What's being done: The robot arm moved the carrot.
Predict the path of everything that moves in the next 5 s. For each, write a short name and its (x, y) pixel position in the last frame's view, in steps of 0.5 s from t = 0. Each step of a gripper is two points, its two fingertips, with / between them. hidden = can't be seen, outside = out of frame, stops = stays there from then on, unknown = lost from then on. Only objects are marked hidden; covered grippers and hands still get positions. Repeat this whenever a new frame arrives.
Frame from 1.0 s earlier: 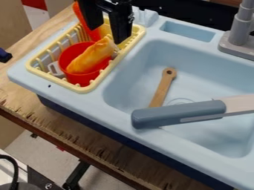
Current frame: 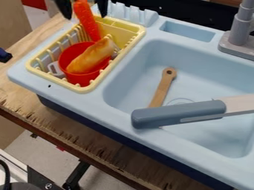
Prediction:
orange toy carrot: (87, 19) (87, 19) (87, 19) (88, 13) (90, 6) (105, 1) (154, 0) (174, 8) (183, 22) (184, 26) (182, 28)
black robot gripper: (69, 19)/(104, 17) (64, 13)/(97, 7) (61, 14)/(92, 8) outside outside outside outside (164, 14)/(179, 3) (169, 30)/(184, 17) (168, 35)/(184, 20) (165, 38)/(183, 22)

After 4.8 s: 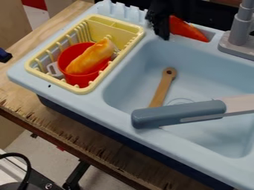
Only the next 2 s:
black robot gripper: (166, 39)/(182, 23) (164, 37)/(186, 19) (150, 23)/(180, 7) (148, 34)/(185, 29) (146, 40)/(188, 42)

